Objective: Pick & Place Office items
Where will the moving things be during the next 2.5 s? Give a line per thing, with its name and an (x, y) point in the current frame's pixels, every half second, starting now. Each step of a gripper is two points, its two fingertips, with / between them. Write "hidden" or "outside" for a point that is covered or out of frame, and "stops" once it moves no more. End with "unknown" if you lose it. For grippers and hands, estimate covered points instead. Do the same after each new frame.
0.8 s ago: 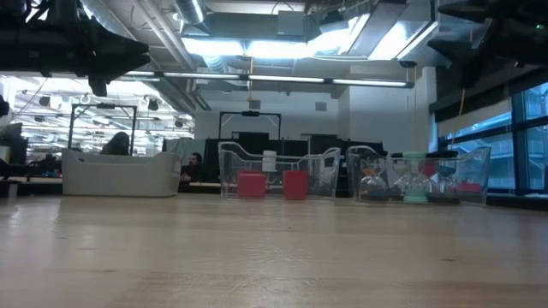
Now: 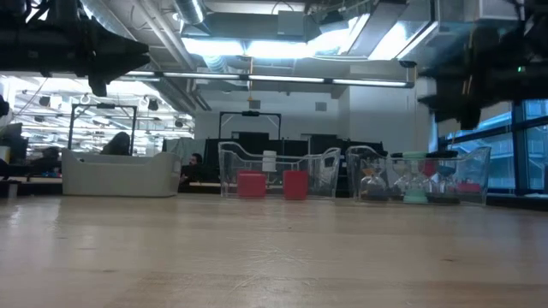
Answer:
robot's right gripper: (417, 70)/(417, 96) (415, 86)/(417, 110) stops

